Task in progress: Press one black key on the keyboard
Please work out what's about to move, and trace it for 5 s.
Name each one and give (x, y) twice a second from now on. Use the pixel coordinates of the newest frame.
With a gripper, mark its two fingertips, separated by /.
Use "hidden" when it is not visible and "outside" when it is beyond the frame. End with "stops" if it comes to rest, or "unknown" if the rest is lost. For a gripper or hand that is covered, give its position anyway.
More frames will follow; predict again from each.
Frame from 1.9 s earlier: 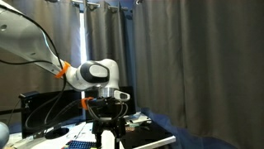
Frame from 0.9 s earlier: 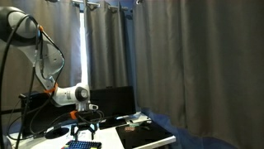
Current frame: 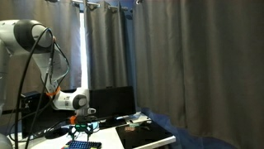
gripper: (88, 140)/(75, 141) (83, 139)/(71, 140) (80, 139)/(74, 139) (78, 139)/(78, 139) (80, 140)/(80, 140) stops

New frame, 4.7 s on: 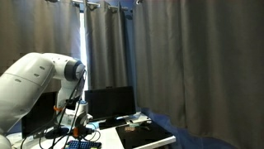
gripper: (80, 142)/(80, 142) (80, 142)/(80, 142) (80, 142)/(80, 142) (81, 142)/(81, 142) (81, 142)/(81, 142) (81, 142)/(81, 142) (81, 142)/(81, 142) (82, 140)/(82, 140) (84, 137)/(81, 138) (87, 133)/(78, 133) (90, 125)/(79, 126)

